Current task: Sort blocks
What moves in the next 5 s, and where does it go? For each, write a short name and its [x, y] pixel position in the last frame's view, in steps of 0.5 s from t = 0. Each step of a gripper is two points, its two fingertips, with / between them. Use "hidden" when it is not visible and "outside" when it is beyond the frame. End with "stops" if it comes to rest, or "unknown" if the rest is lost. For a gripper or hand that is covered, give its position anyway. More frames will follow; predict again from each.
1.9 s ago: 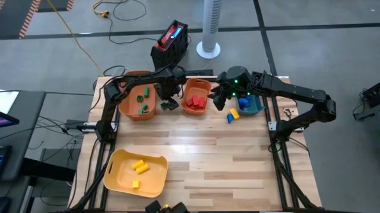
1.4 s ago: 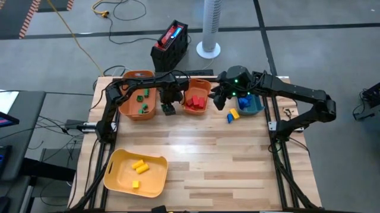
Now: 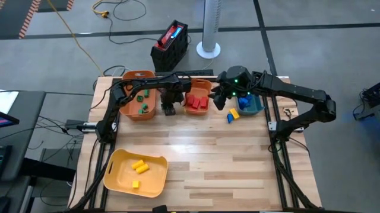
robot's left gripper: [163, 106]/[164, 110] [152, 89]/[154, 93] [142, 101]/[146, 106] [156, 85]/[160, 93] [164, 86]/[167, 93] [164, 89]/[166, 97] [165, 92]/[166, 100] [166, 89]/[167, 96] [163, 87]/[164, 95] [166, 91]/[167, 98] [167, 85]/[170, 91]
robot's right gripper: [208, 96]/[211, 91] [209, 97]/[213, 92] [210, 97]/[213, 92] [210, 96]/[213, 91] [208, 100]/[211, 95] [207, 100]/[211, 95] [207, 101]/[210, 96] [206, 102]/[210, 96] [207, 101]/[210, 96] [210, 101]/[213, 96] [228, 119]/[231, 114]

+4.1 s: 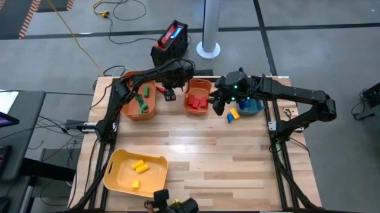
robot's left gripper: [163, 87]/[164, 94] [166, 92]/[167, 98] [169, 85]/[172, 91] [179, 100]/[181, 108] [175, 113]/[177, 122] [174, 113]/[177, 121] [174, 113]/[176, 121] [174, 113]/[176, 121] [174, 113]/[176, 121] [171, 113]/[173, 121] [171, 113]/[173, 121]
robot's right gripper: [207, 101]/[210, 96] [217, 103]/[220, 98] [228, 121]/[231, 115] [227, 128]/[227, 116] [230, 126]/[229, 115] [230, 123]/[229, 112] [230, 120]/[229, 109] [232, 125]/[230, 114] [229, 125]/[228, 115] [230, 127]/[228, 117] [227, 123]/[226, 116]

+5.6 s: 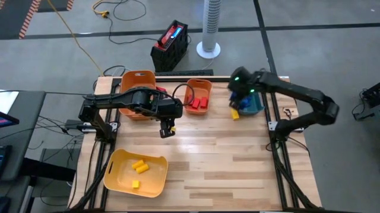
blue block: [234, 98] [242, 101] [244, 99] [246, 96] hidden hidden hidden hidden hidden hidden [247, 96]
yellow rectangular block: [235, 114] [235, 114] [235, 114] [235, 114] [234, 114] [234, 114] [233, 114] [233, 114] [232, 115] [222, 115] [207, 109]
robot's right gripper: [229, 101]/[232, 95] [247, 95]/[254, 93] [246, 99]/[253, 96] [242, 97]/[249, 91] [233, 123]/[233, 113] [236, 123]/[233, 110] [236, 121]/[233, 108] [236, 121]/[233, 107] [238, 123]/[235, 110] [235, 122]/[233, 113] [207, 116]/[209, 108]

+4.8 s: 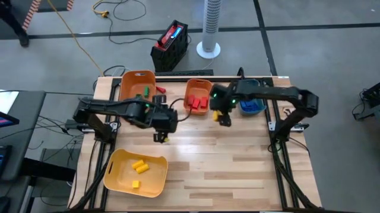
yellow rectangular block: [217, 115] [197, 105] [188, 103] [183, 107] [179, 108] [169, 109] [149, 136] [133, 163] [135, 166] [135, 170] [135, 173]
yellow cylinder block: [142, 169] [142, 169] [142, 169] [142, 169] [142, 169] [142, 169] [142, 169] [142, 169] [146, 167] [151, 164] [155, 162]
robot's left gripper: [169, 112]/[169, 121] [174, 106]/[175, 115] [178, 95]/[182, 109] [184, 96]/[187, 110] [185, 102]/[186, 109] [177, 105]/[179, 112] [144, 132]/[145, 138] [133, 165]/[134, 171] [134, 164]/[136, 169] [138, 169]/[139, 176] [147, 151]/[149, 158]
robot's right gripper: [219, 121]/[218, 112] [194, 112]/[196, 106] [189, 105]/[189, 101] [180, 110]/[180, 107] [180, 108]/[180, 106] [182, 103]/[181, 100] [183, 90]/[184, 91] [182, 103]/[185, 103] [182, 111]/[186, 111] [182, 112]/[186, 111] [188, 116]/[195, 109]

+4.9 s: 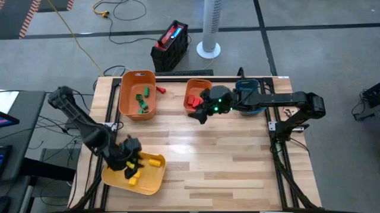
robot's left gripper: [143, 160]/[145, 167] [153, 141]/[156, 147] [159, 130]/[161, 136] [163, 125]/[165, 131] [164, 120]/[167, 125] [159, 119]/[162, 124] [161, 97]/[165, 101] [168, 86]/[172, 90] [166, 86]/[169, 90] [162, 87]/[165, 92] [160, 89]/[163, 94]
robot's right gripper: [188, 117]/[193, 110] [176, 115]/[182, 108] [175, 117]/[181, 108] [176, 103]/[182, 93] [186, 104]/[190, 93] [192, 111]/[194, 99] [194, 98]/[197, 87] [197, 93]/[198, 81] [196, 90]/[197, 79] [193, 87]/[194, 75] [193, 89]/[194, 77]

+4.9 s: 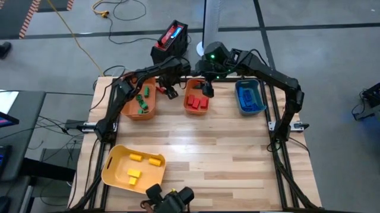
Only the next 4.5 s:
robot's left gripper: [160, 89]/[163, 94] [162, 89]/[164, 95] [168, 94]/[170, 99] [166, 90]/[168, 94] [151, 98]/[155, 100] [147, 106]/[151, 108] [145, 108]/[148, 110] stops
robot's right gripper: [193, 89]/[193, 77] [193, 89]/[194, 77] [196, 87]/[197, 76] [203, 82]/[203, 70] [179, 86]/[180, 76] [166, 93]/[169, 84] [163, 96]/[167, 88] [160, 96]/[163, 88] [156, 99]/[160, 91] [159, 95]/[164, 87]

